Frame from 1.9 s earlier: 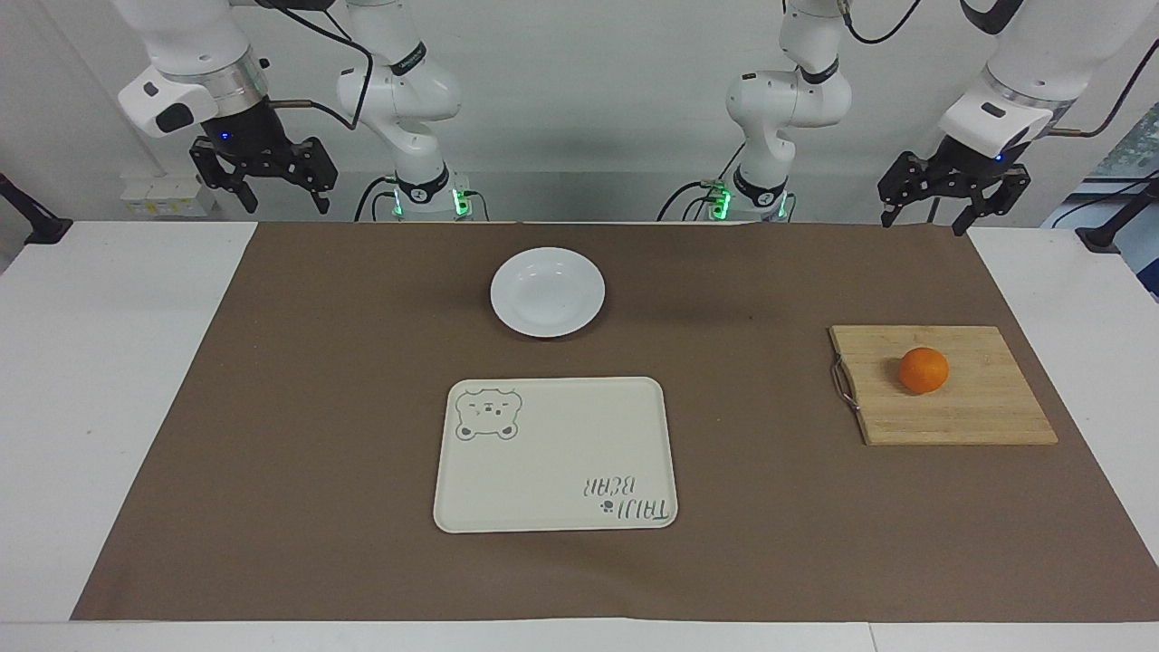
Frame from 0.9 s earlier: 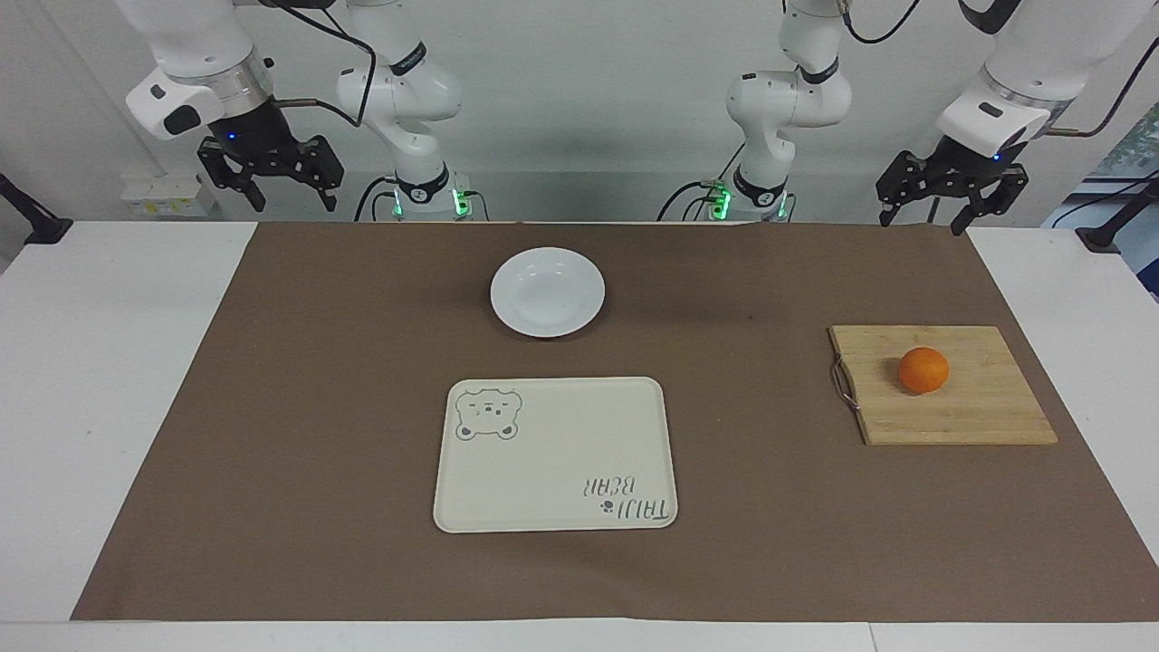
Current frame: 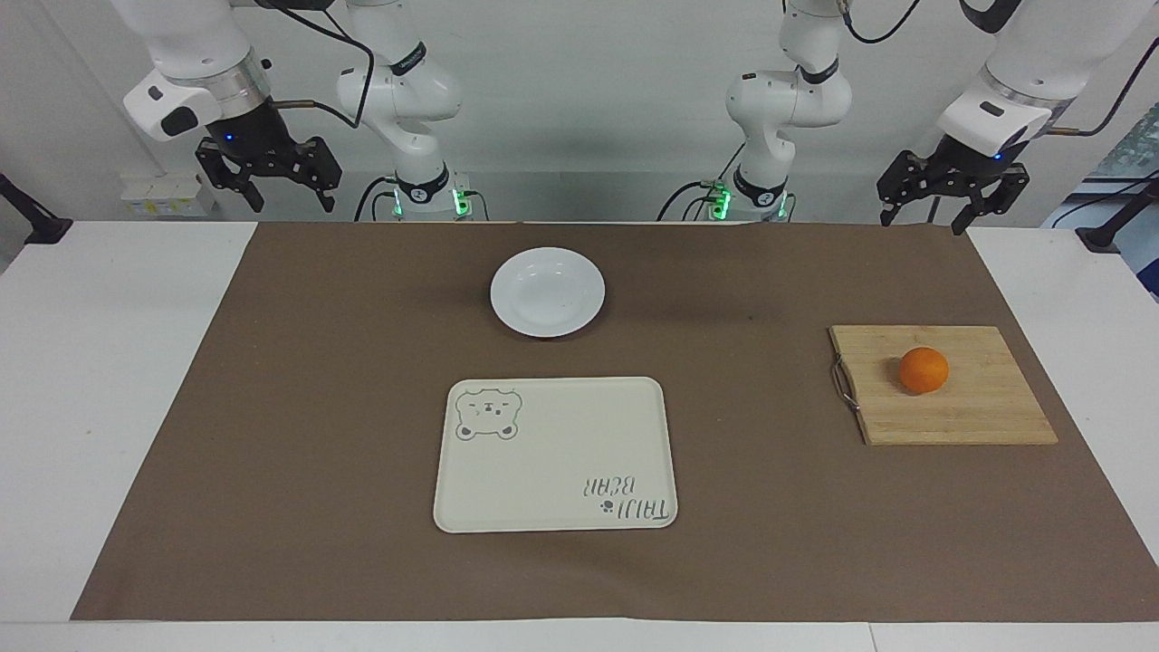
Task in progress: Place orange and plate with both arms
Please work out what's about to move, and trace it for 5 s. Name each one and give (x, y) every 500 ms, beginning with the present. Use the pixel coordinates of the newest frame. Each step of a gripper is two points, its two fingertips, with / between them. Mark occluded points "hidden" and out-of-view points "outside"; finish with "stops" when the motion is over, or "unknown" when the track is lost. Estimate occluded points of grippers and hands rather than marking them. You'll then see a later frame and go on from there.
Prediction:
robot's left gripper: (890, 221)/(957, 228) (890, 221)/(957, 228) (890, 221)/(957, 228) (890, 221)/(957, 228) (902, 226)/(968, 232) (922, 279)/(983, 281) (934, 325)/(991, 328) (918, 367)/(971, 370) (907, 378)/(958, 382) (900, 375)/(950, 380) (906, 376)/(947, 380)

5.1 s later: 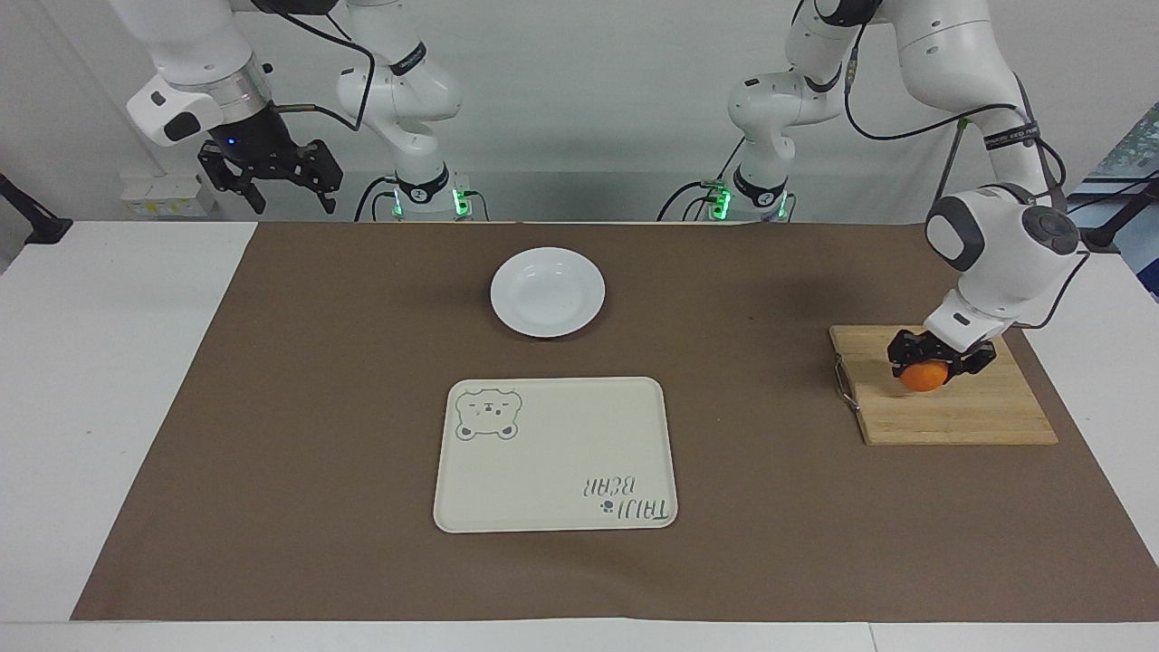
orange: (922, 369) (833, 359) (691, 320) (578, 283) (551, 290) stops
robot's left gripper: (902, 375)/(944, 380) (818, 364)/(860, 373) (679, 342)/(719, 346) (555, 287)/(593, 292) (528, 296)/(564, 300) (523, 295)/(565, 300) (518, 292)/(563, 299) (576, 288)/(625, 290) (697, 339)/(750, 340) (818, 330)/(875, 338) (875, 267)/(942, 274)
robot's right gripper: (264, 208)/(329, 208) (263, 208)/(329, 208) (263, 207)/(329, 208) (264, 207)/(329, 207) (264, 207)/(329, 208) (264, 208)/(329, 208) (263, 207)/(328, 208) (256, 219)/(322, 219) (267, 243)/(331, 242) (321, 269)/(371, 261) (373, 273)/(413, 256)

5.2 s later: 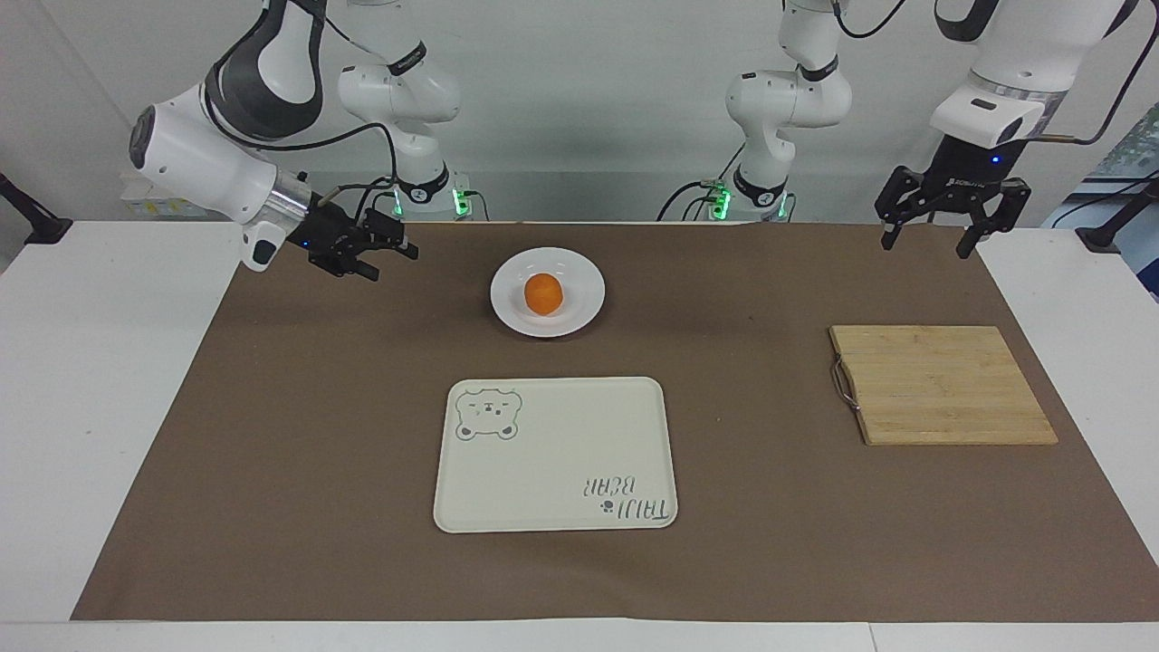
robot's left gripper: (892, 245)/(962, 252) (895, 247)/(965, 255) (883, 221)/(951, 230) (877, 218)/(943, 227) (863, 214)/(926, 223) (861, 213)/(925, 222) (864, 230)/(928, 239) stops
robot's right gripper: (380, 275)/(416, 255) (407, 280)/(434, 255) (431, 285)/(454, 262) (458, 290)/(479, 268) (470, 289)/(491, 268) (480, 290)/(499, 270) (498, 291)/(518, 273) (498, 291)/(518, 272) (507, 289)/(518, 278) stops

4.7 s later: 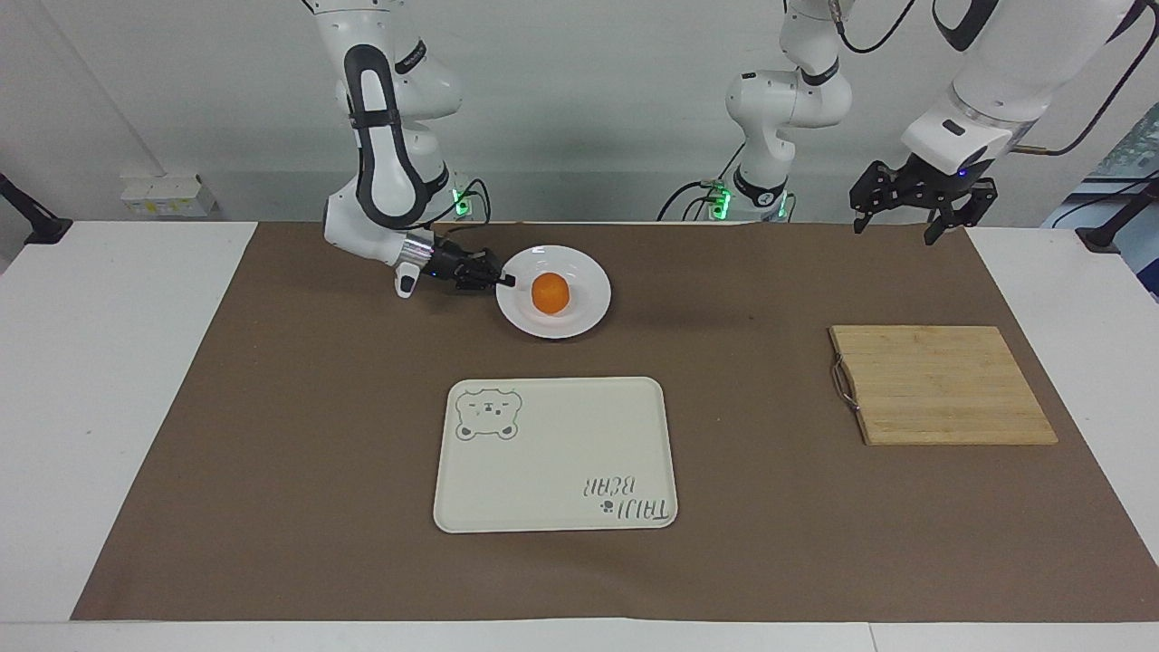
orange: (551, 293) (558, 296) (561, 293) (557, 286) (532, 286) (505, 313) (492, 371) (551, 449) (590, 432) (597, 426) (598, 424)
white plate: (554, 292) (555, 292) (557, 290) (555, 285) (532, 286) (499, 311) (482, 368) (529, 433) (564, 452) (568, 444) (567, 433)
robot's right gripper: (511, 286)/(515, 283) (513, 286)/(513, 285) (515, 286)/(515, 286) (516, 283)/(517, 282) (486, 280)/(487, 279) (445, 302)/(446, 301) (429, 349)/(431, 349) (475, 419)/(477, 418) (517, 433)/(518, 433) (518, 425)/(519, 424) (518, 417)/(519, 416)

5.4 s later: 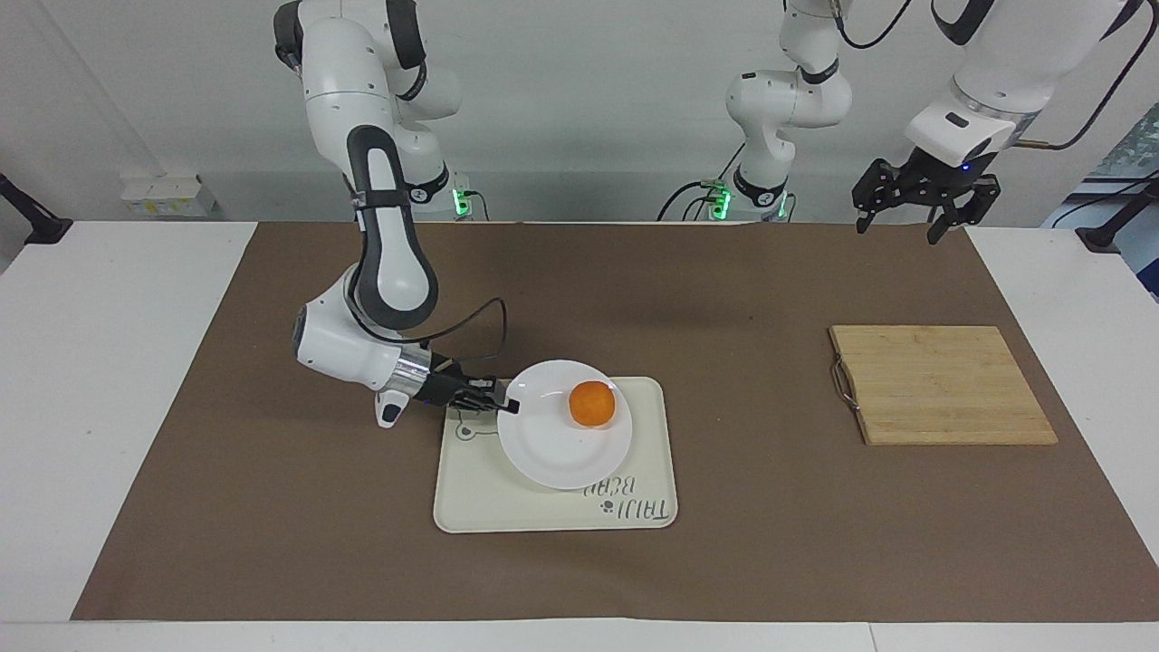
robot's right gripper: (515, 409)/(516, 409) (511, 412)/(512, 412) (509, 416)/(514, 414) (486, 424)/(515, 413) (450, 434)/(491, 419) (391, 420)/(443, 412) (337, 371)/(392, 371) (285, 313)/(342, 318) (267, 257)/(327, 261) (254, 213)/(317, 216) (248, 192)/(313, 194)

